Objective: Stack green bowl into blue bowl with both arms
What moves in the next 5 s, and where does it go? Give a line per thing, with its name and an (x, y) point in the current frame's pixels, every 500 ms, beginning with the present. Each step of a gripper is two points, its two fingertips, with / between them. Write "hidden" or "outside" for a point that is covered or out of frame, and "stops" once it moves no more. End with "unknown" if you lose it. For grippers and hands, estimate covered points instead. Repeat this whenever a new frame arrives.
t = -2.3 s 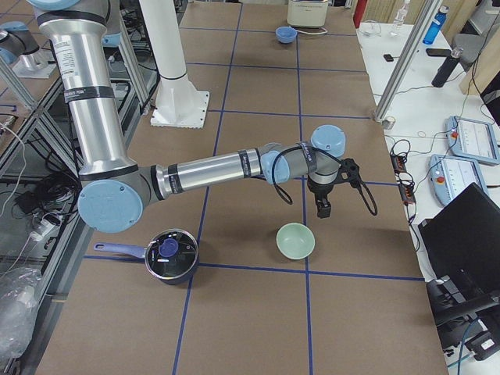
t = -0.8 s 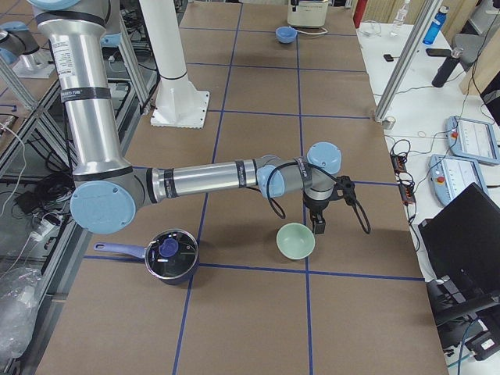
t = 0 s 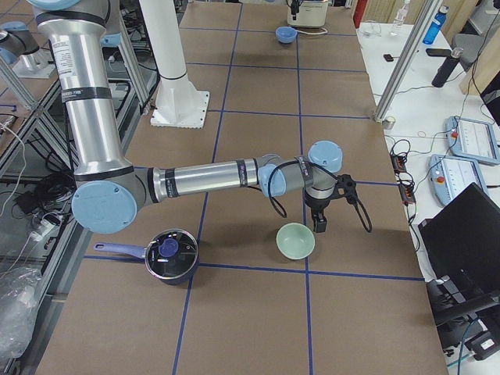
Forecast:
blue bowl: (286, 34) (286, 34) (286, 34) (286, 34) (286, 34) (287, 35) (288, 35) (288, 42) (287, 54) (287, 67) (281, 77)
robot's left gripper: (298, 11)/(295, 18) (298, 17)/(295, 24) (295, 20)/(292, 27) (292, 22)/(289, 29) (291, 26)/(287, 32) (290, 29)/(289, 31) (291, 30)/(290, 30) (294, 30)/(294, 31) (294, 47)/(294, 47) (288, 62)/(288, 63) (277, 73)/(277, 74)
robot's right gripper: (310, 206)/(316, 229) (310, 206)/(316, 229) (310, 205)/(316, 229) (312, 204)/(318, 227) (313, 202)/(319, 226) (313, 202)/(320, 226) (313, 203)/(319, 226) (309, 210)/(314, 233) (305, 234)/(311, 259) (301, 244)/(306, 269) (300, 244)/(305, 269)

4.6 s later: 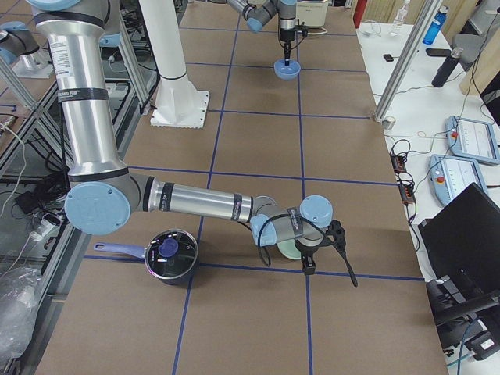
blue bowl: (287, 70) (280, 78) (274, 87) (267, 95) (263, 101) (262, 103) (261, 104) stops
green bowl: (295, 241) (295, 241) (295, 241) (295, 241) (295, 241) (295, 240) (295, 238) (296, 236) (301, 229) (309, 202) (319, 165)
robot's left gripper: (287, 64)/(287, 64) (275, 76)/(275, 76) (270, 83)/(270, 84) (266, 89)/(266, 90) (263, 94)/(263, 95) (261, 97)/(261, 97) (259, 98)/(259, 99) (259, 99)/(259, 100) (260, 98)/(260, 101) (263, 86)/(262, 93) (276, 60)/(274, 67)
robot's right gripper: (300, 244)/(305, 269) (300, 244)/(305, 268) (296, 244)/(300, 268) (293, 245)/(298, 268) (292, 245)/(297, 267) (292, 246)/(297, 266) (294, 254)/(295, 257) (300, 250)/(300, 251) (303, 244)/(304, 246) (312, 223)/(312, 224) (318, 180)/(318, 181)

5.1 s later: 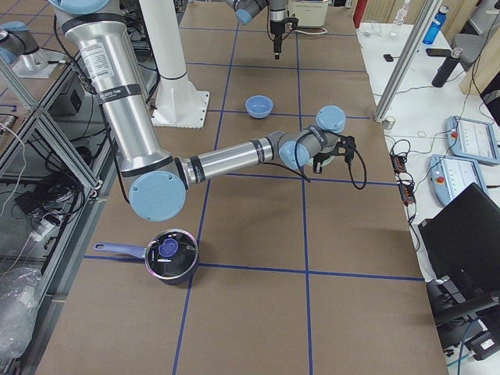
green bowl: (322, 155) (307, 129) (292, 110) (278, 102) (264, 94) (259, 95) (255, 97) (255, 98) (257, 100) stops
robot's left gripper: (279, 53)/(277, 59) (288, 28)/(284, 33) (291, 9)/(287, 14) (289, 2)/(284, 6) stops
robot's right gripper: (316, 166)/(316, 168) (301, 131)/(301, 132) (287, 119)/(287, 120) (273, 115)/(272, 116) (259, 104)/(259, 105) (254, 105)/(254, 106) (252, 106)/(252, 107) (253, 107)/(253, 108) (254, 109)/(253, 109) stops

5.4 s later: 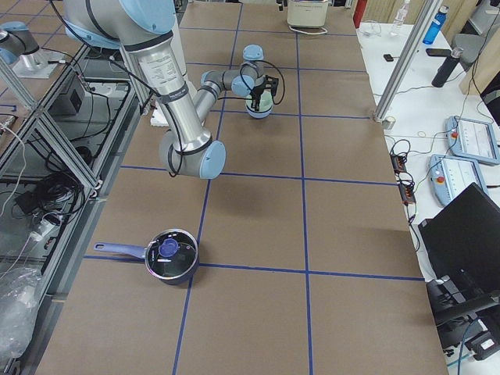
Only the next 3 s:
robot's right gripper: (257, 110)/(257, 111) (258, 110)/(258, 111) (268, 100)/(265, 113) (292, 99)/(292, 116) (313, 122)/(316, 140) (316, 156)/(319, 178) (309, 177)/(311, 200)

